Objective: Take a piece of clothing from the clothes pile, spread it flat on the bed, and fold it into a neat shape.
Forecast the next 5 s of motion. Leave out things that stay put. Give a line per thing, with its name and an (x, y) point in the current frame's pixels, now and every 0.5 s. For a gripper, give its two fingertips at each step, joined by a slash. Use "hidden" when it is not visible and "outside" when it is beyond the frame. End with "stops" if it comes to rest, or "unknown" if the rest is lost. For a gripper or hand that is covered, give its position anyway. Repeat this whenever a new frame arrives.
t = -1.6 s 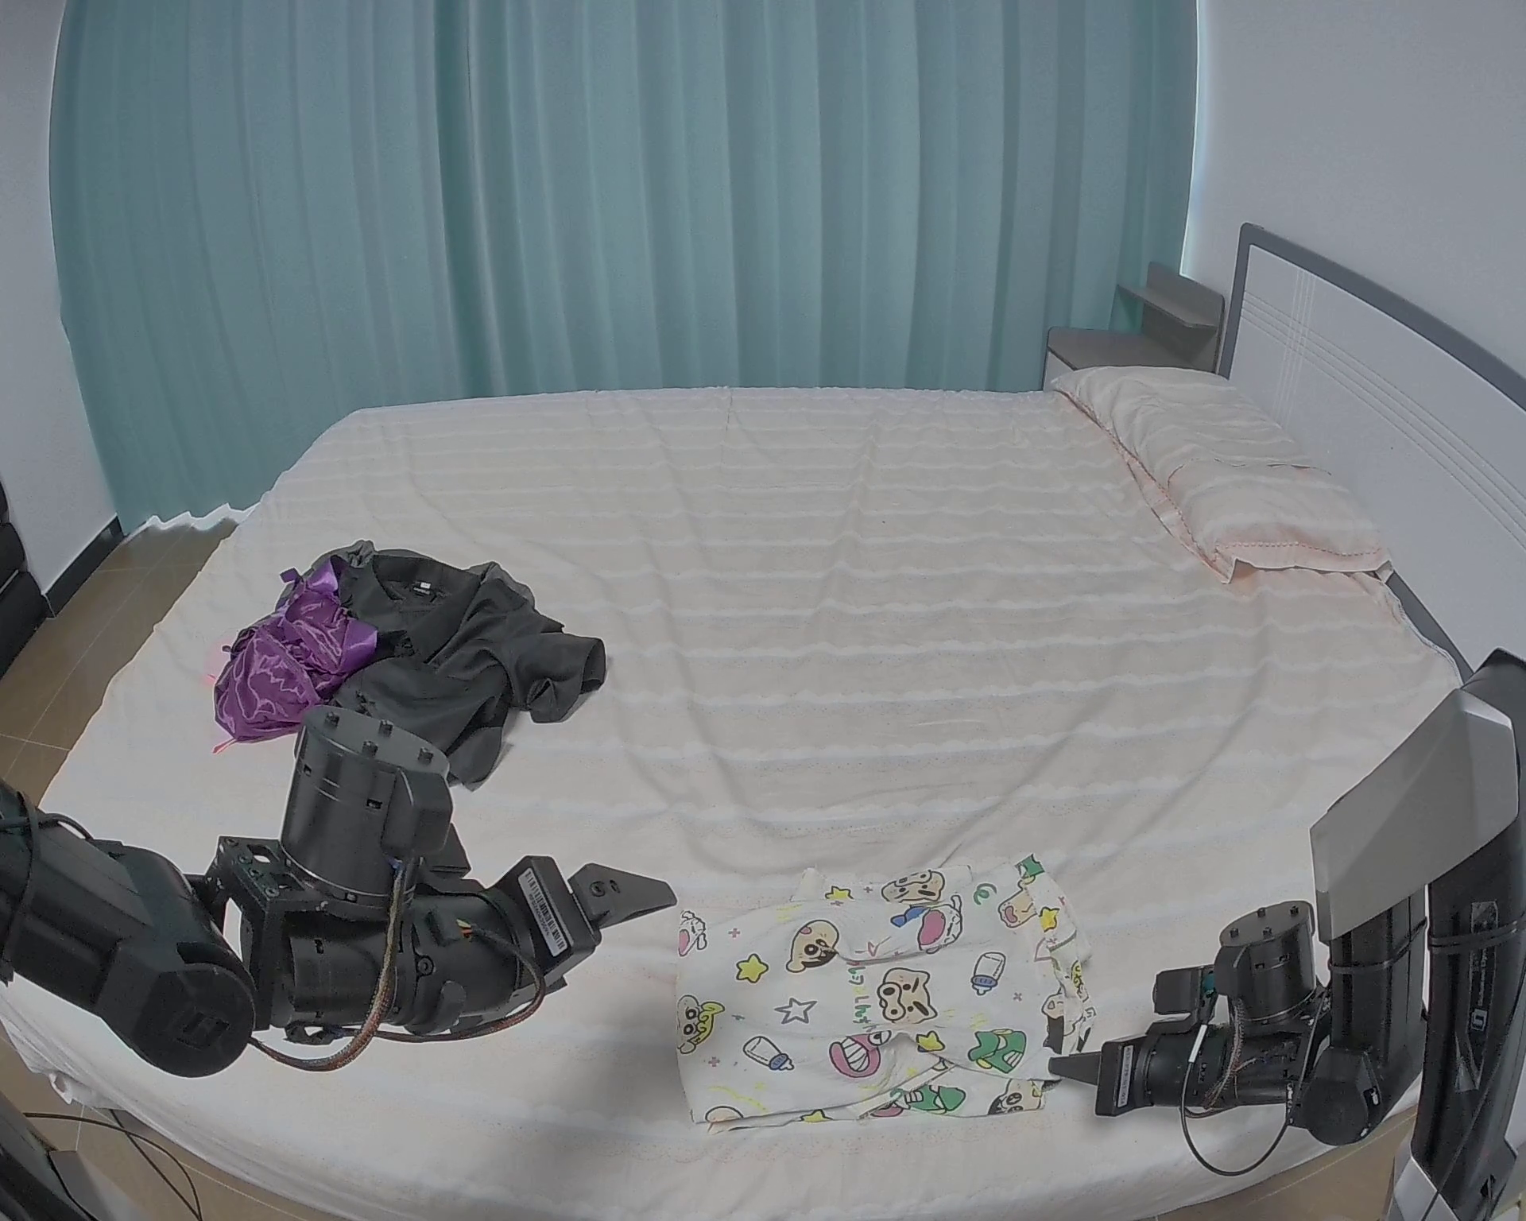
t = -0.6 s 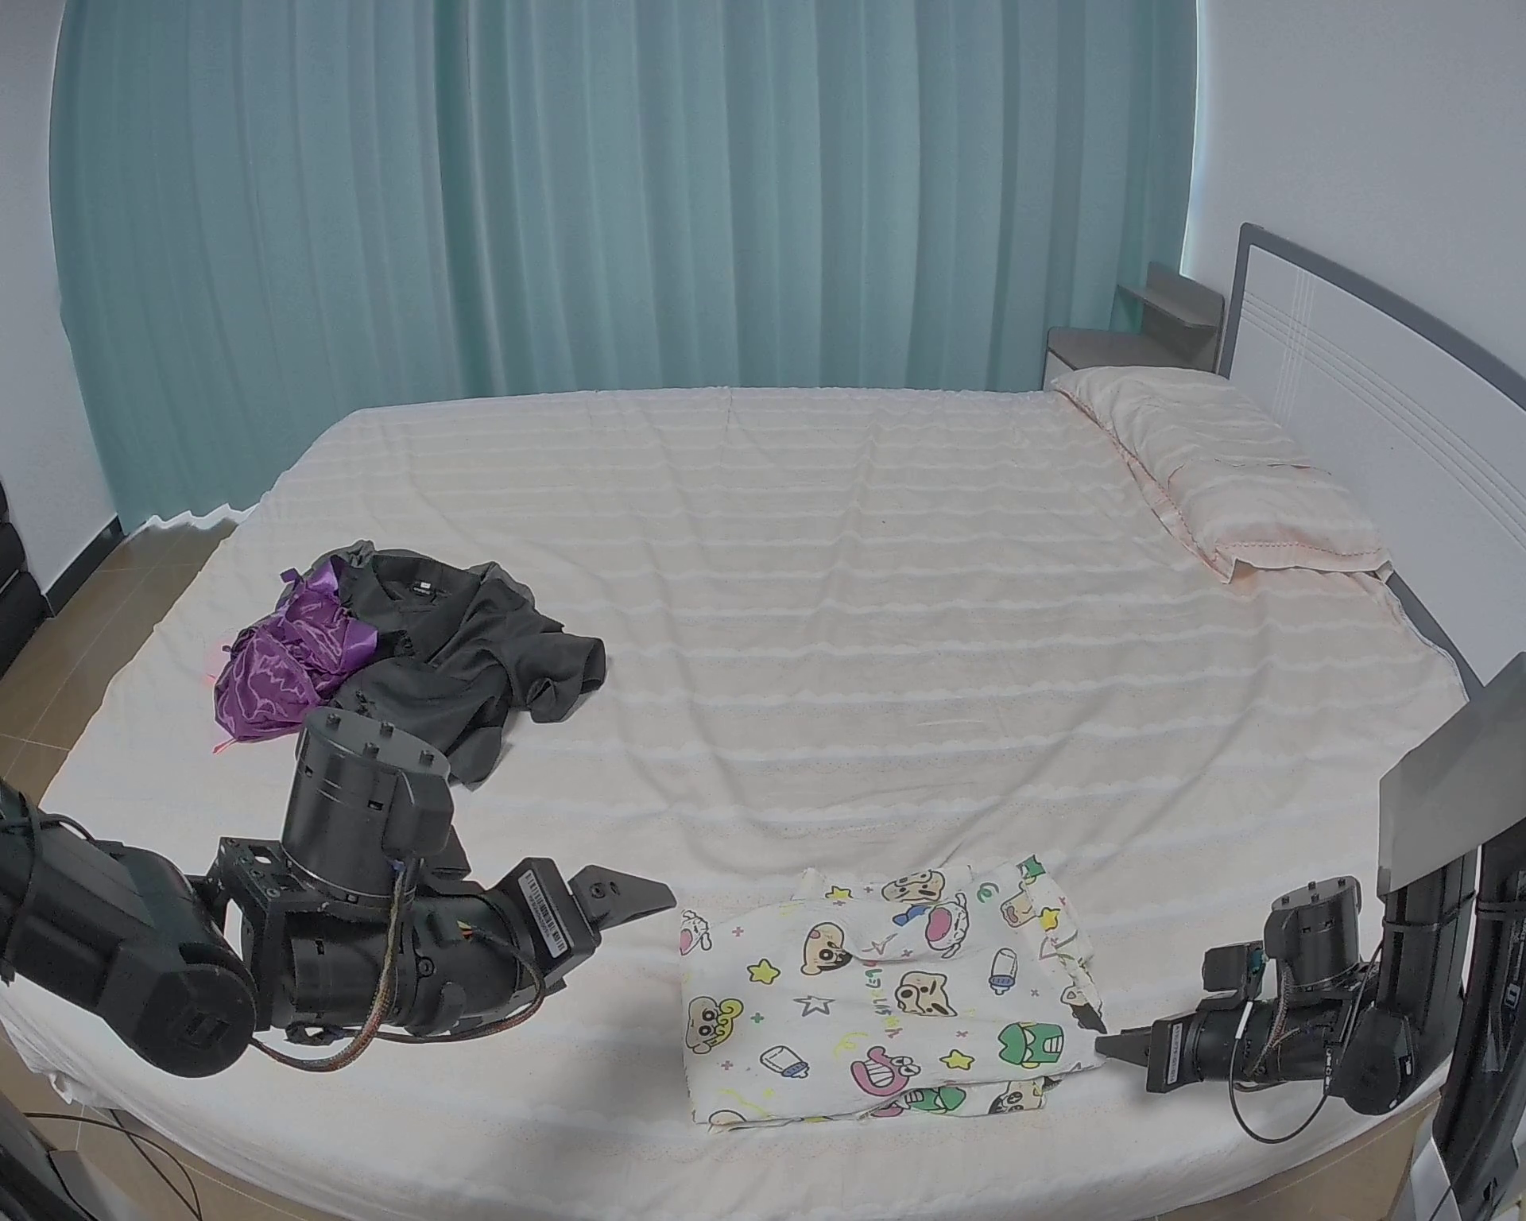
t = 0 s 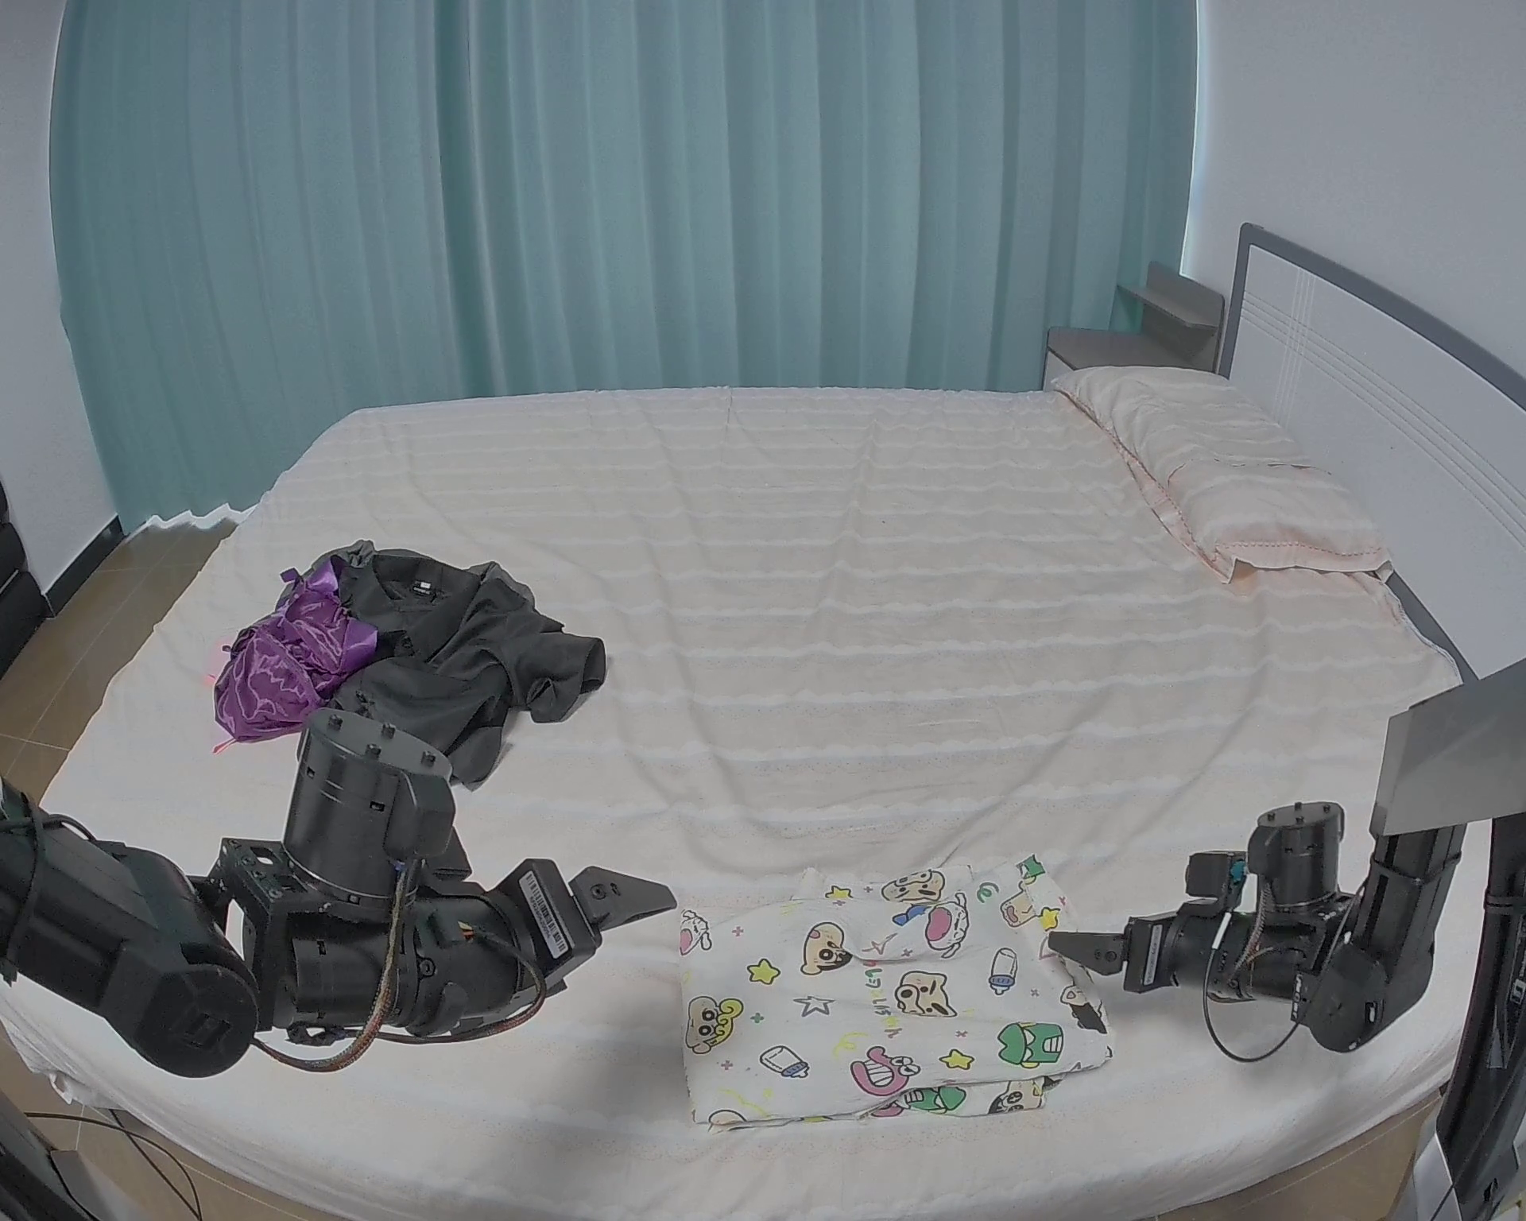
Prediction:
robot's left gripper: (562, 980)/(667, 904) (562, 977)/(665, 901) (562, 983)/(666, 907) (561, 983)/(665, 907) (559, 982)/(663, 907) (559, 982)/(663, 906) (559, 981)/(663, 905) (559, 981)/(663, 906) (560, 984)/(664, 909) (595, 965)/(697, 898) (644, 1008)/(759, 986)
robot's right gripper: (1053, 937)/(1130, 924) (986, 847)/(1064, 851) (989, 867)/(1042, 868) (1039, 852)/(1042, 852) (1072, 837)/(1075, 838) (1040, 832)/(1111, 853) (1004, 875)/(1058, 884) (1049, 865)/(1052, 866) (1062, 865)/(1068, 867) (1036, 884)/(1110, 896) (1023, 941)/(1105, 934)

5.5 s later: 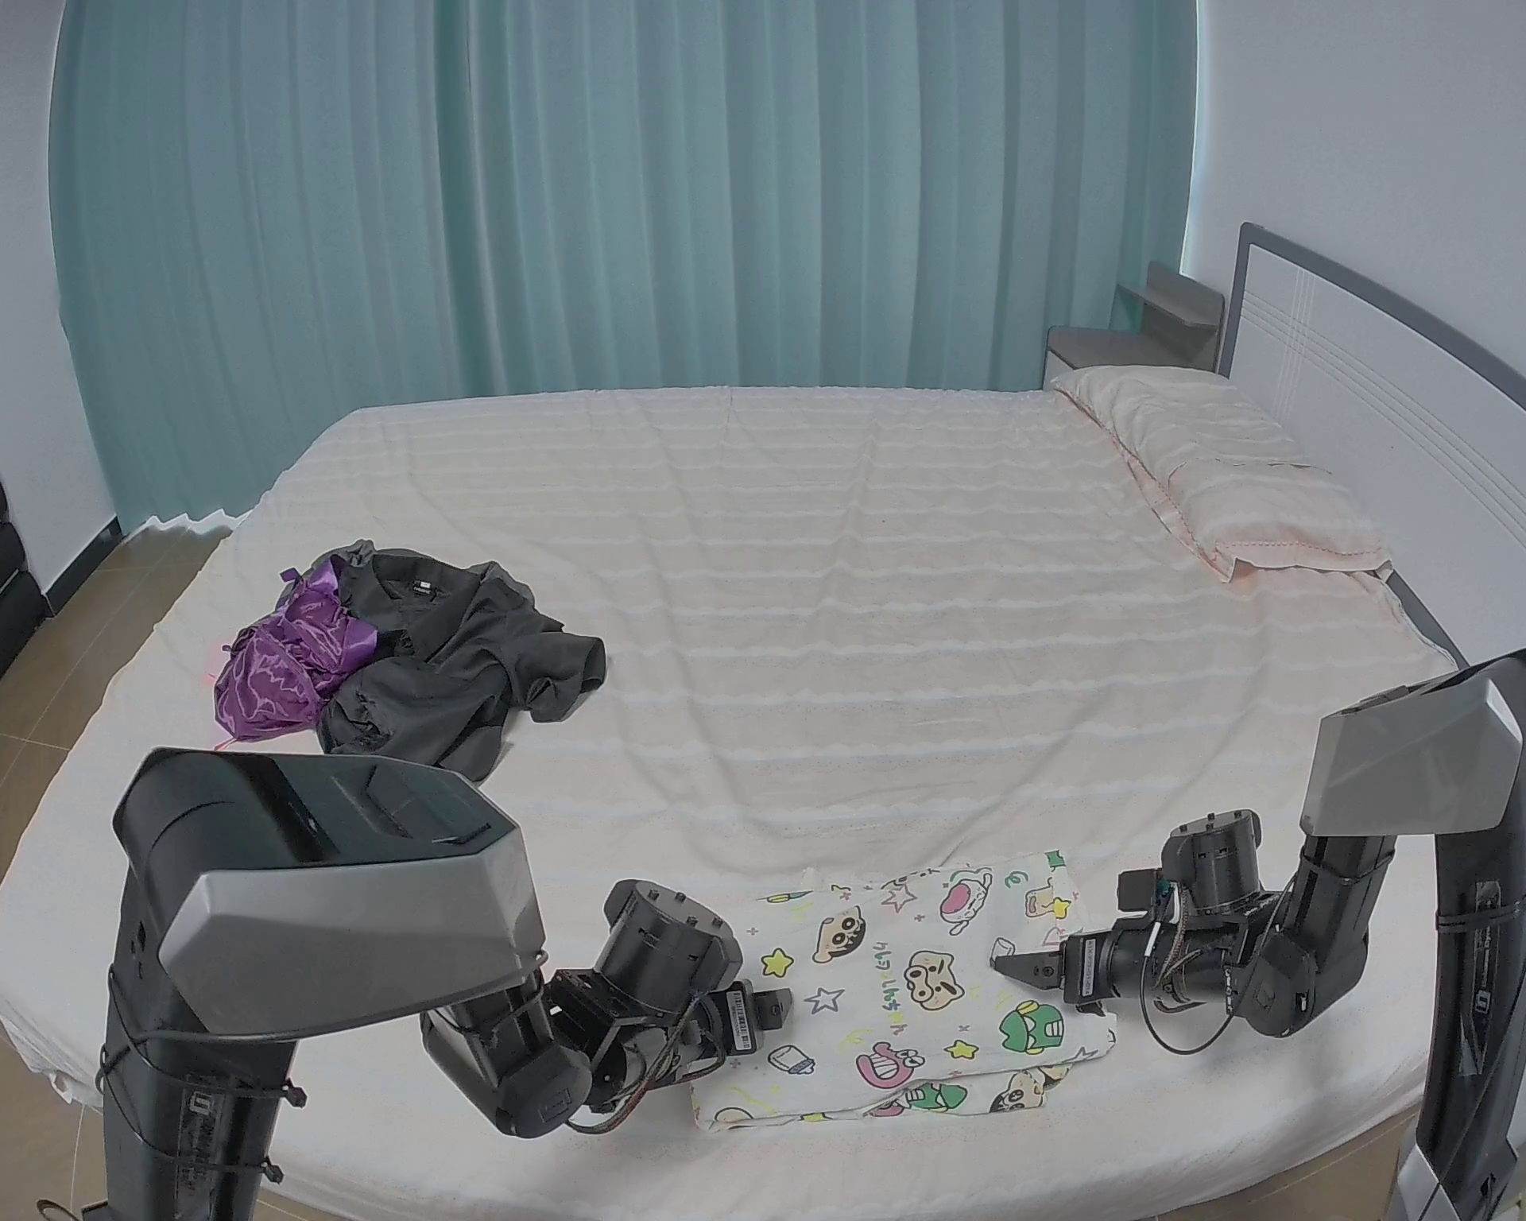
robot's left gripper: (665, 1008)/(779, 995) (682, 1006)/(768, 997) (707, 989)/(718, 987) (699, 989)/(710, 987) (687, 992)/(699, 990) (680, 996)/(691, 993) (676, 994)/(688, 992) (672, 993)/(683, 990) (613, 1004)/(722, 972) (593, 1001)/(685, 943) (583, 994)/(673, 934)
robot's right gripper: (1000, 960)/(1081, 949) (1002, 964)/(1062, 953) (1030, 953)/(1035, 952) (1031, 952)/(1036, 952) (1030, 947)/(1035, 946) (1030, 947)/(1035, 947) (1030, 947)/(1035, 947) (1032, 948)/(1037, 947) (1007, 958)/(1082, 945) (1037, 1042)/(1107, 1010) (1072, 1049)/(1081, 1045)

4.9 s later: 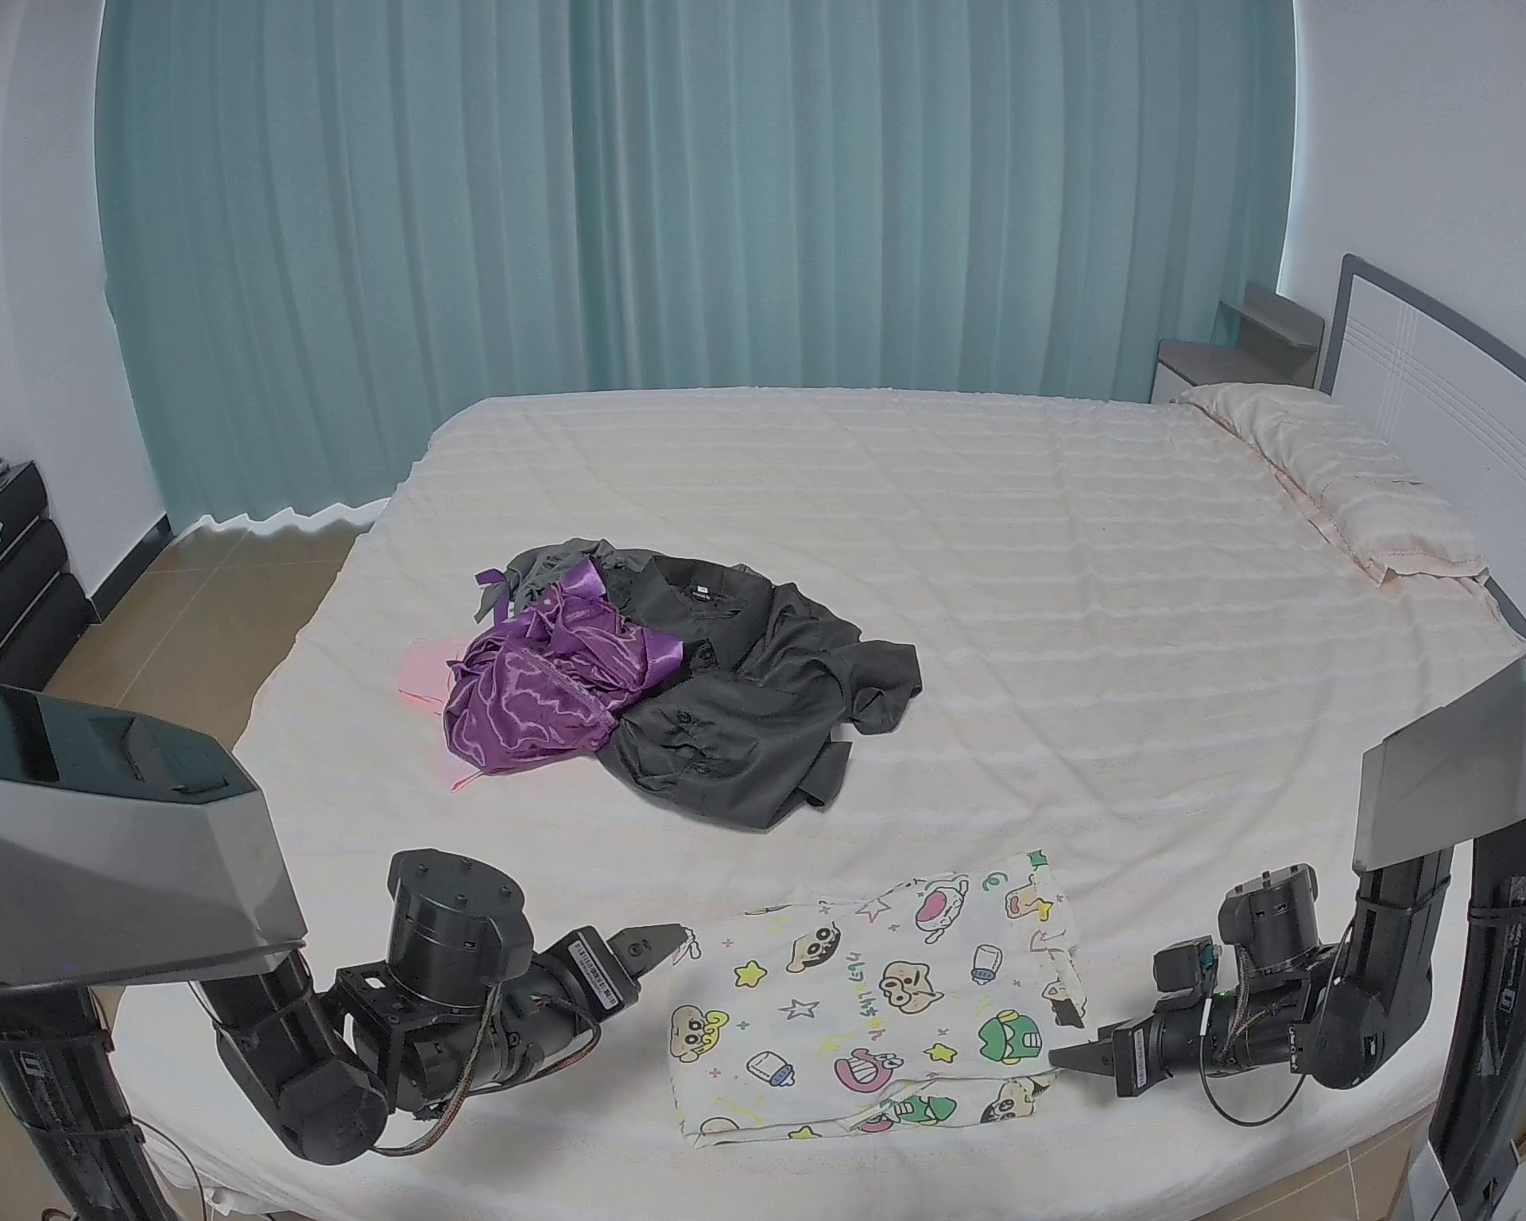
robot's left gripper: (585, 996)/(677, 936) (578, 1001)/(668, 941) (579, 1005)/(669, 946) (582, 1006)/(672, 947) (596, 1005)/(684, 946) (596, 1011)/(684, 953) (596, 1016)/(684, 959) (592, 1014)/(681, 957) (552, 933)/(644, 871) (432, 814)/(536, 753) (233, 771)/(344, 739)
robot's right gripper: (1056, 1053)/(1088, 1037) (1093, 1054)/(1096, 1052) (1098, 1057)/(1116, 1048) (1041, 934)/(1120, 923) (989, 878)/(1069, 883) (1017, 883)/(1027, 885) (1040, 877)/(1044, 878) (1019, 856)/(1088, 879) (1080, 769)/(1146, 813) (1149, 722)/(1214, 770) (1237, 776)/(1304, 791)

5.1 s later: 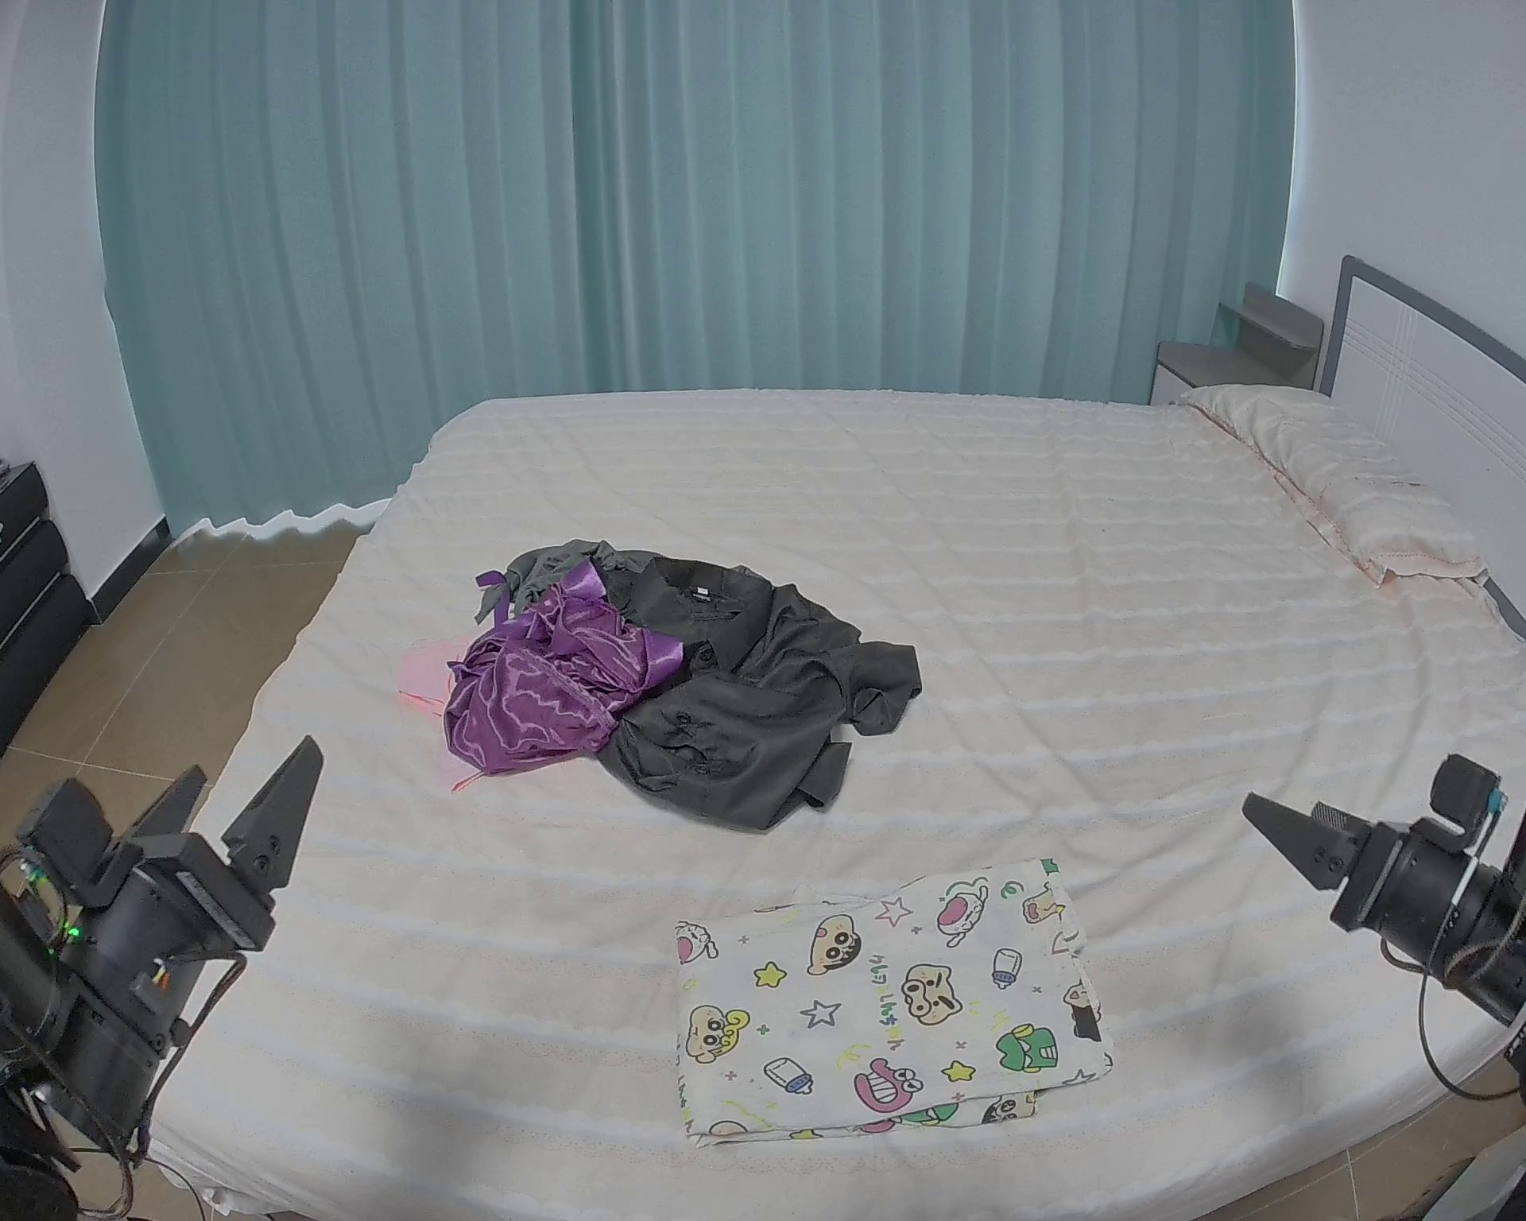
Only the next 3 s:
robot's left gripper: (195, 778)/(305, 755) (62, 837)/(170, 856) outside/(38, 834) outside/(17, 915) outside/(35, 937) (50, 980)/(169, 1045) (117, 1016)/(236, 1109)
robot's right gripper: (1254, 806)/(1319, 815) (1325, 950)/(1384, 924) (1353, 1057)/(1441, 972) (1372, 1095)/(1464, 994) (1430, 1040)/(1520, 963) (1468, 1005)/outside (1412, 1056)/(1498, 984)

